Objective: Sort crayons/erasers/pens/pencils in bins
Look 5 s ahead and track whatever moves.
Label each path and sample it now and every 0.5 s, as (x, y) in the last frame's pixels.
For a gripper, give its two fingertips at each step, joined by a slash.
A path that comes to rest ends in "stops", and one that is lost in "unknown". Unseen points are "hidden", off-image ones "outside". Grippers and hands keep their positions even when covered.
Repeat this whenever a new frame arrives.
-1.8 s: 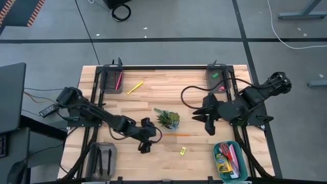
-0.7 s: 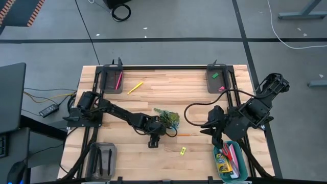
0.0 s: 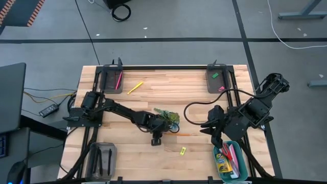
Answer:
orange pencil: (175, 134) (175, 134) (164, 115) (136, 78) (120, 71) (117, 73) (113, 75) (112, 80) stops
robot's left gripper: (160, 133)/(160, 136) (157, 136)/(157, 137) (162, 128)/(162, 129) (134, 84)/(134, 84) (112, 85)/(113, 86) (106, 86)/(107, 87) (104, 85)/(105, 86) (102, 84)/(107, 86) (110, 86)/(114, 87) (132, 88)/(135, 90) (132, 90)/(135, 93)
robot's right gripper: (200, 131)/(201, 127) (201, 129)/(202, 125) (201, 125)/(202, 120) (200, 119)/(201, 115) (199, 115)/(201, 111) (199, 115)/(201, 111) (198, 113)/(200, 109) stops

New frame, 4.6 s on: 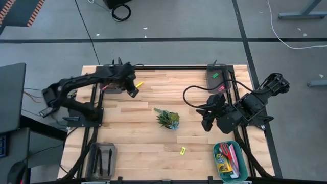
yellow pen: (135, 87) (135, 87) (135, 87) (136, 88) (136, 88) (139, 83) (136, 90) (121, 113) (107, 135) (103, 148) hidden
robot's left gripper: (132, 89)/(135, 91) (130, 89)/(133, 92) (130, 87)/(133, 91) (131, 91)/(134, 94) (133, 93)/(134, 93) (138, 87)/(138, 87) (132, 97)/(132, 98) (117, 125)/(117, 126) (103, 144)/(104, 144) (96, 160)/(97, 161) (92, 165)/(94, 166)
robot's right gripper: (196, 111)/(199, 107) (197, 111)/(199, 108) (197, 112)/(199, 109) (197, 112)/(199, 109) (196, 113)/(198, 110) (196, 111)/(198, 108) (195, 104)/(198, 100) (193, 94)/(196, 91) (191, 95)/(194, 92) (191, 98)/(194, 95) (191, 98)/(194, 95)

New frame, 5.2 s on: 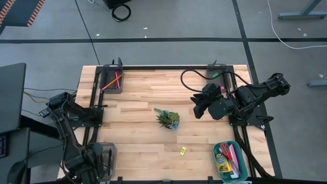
robot's left gripper: (88, 164)/(94, 167) (100, 157)/(108, 161) (134, 124)/(138, 128) (147, 97)/(149, 101) (143, 94)/(144, 99) (145, 96)/(145, 101) (144, 101)/(144, 106) (142, 107)/(142, 112) (141, 109)/(140, 114) stops
robot's right gripper: (191, 98)/(194, 95) (191, 99)/(193, 97) (191, 111)/(193, 108) (186, 132)/(189, 131) (179, 148)/(187, 148) (180, 152)/(189, 152) (180, 153)/(188, 153) (180, 153)/(188, 154) (180, 148)/(185, 149) (182, 148)/(184, 148) (183, 149)/(185, 149)

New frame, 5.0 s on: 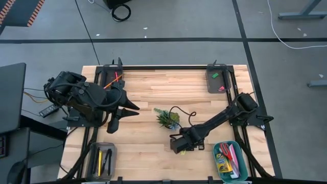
yellow eraser: (184, 150) hidden hidden (202, 101) hidden hidden hidden hidden hidden hidden hidden
robot's left gripper: (139, 109)/(139, 114) (139, 109)/(139, 114) (140, 109)/(140, 113) (142, 99)/(143, 102) (144, 92)/(144, 95) (144, 86)/(145, 88) (144, 82)/(145, 84) (139, 77)/(141, 79) stops
robot's right gripper: (183, 149)/(185, 149) (197, 129)/(198, 129) (207, 90)/(209, 90) (204, 91)/(209, 90) (204, 104)/(208, 101) (202, 107)/(203, 102) (203, 106)/(202, 102) (203, 108)/(203, 103) (203, 108)/(203, 103) (202, 106)/(203, 101) (201, 104)/(201, 104)

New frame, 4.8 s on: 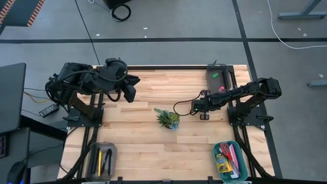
robot's left gripper: (138, 78)/(140, 80) (138, 78)/(140, 80) (138, 78)/(140, 80) (139, 79)/(140, 81) (140, 80)/(142, 81) (140, 80)/(142, 81) (140, 83)/(142, 85) (140, 86)/(141, 88) stops
robot's right gripper: (201, 105)/(202, 102) (201, 102)/(201, 102) (206, 85)/(206, 85) (217, 75)/(217, 75) (220, 73)/(220, 73) (220, 73)/(220, 73) (219, 74)/(220, 74) (215, 80)/(220, 78) (208, 108)/(210, 105) (209, 147)/(209, 142) (206, 155)/(207, 151)

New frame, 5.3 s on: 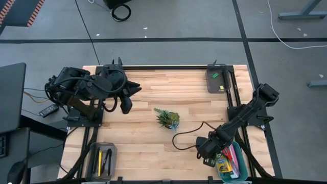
robot's left gripper: (140, 86)/(141, 89) (140, 86)/(141, 89) (140, 86)/(141, 88) (140, 85)/(141, 88) (141, 79)/(142, 82) (145, 71)/(146, 73) (170, 67)/(170, 68) (169, 68)/(169, 68) (141, 73)/(141, 74) (126, 82)/(126, 83) (120, 90)/(120, 90)
robot's right gripper: (207, 157)/(208, 153) (214, 152)/(214, 151) (215, 151)/(215, 151) (209, 143)/(209, 143) (197, 120)/(197, 120) (193, 112)/(193, 112) (194, 95)/(194, 95) (210, 85)/(210, 85) (218, 82)/(218, 82) stops

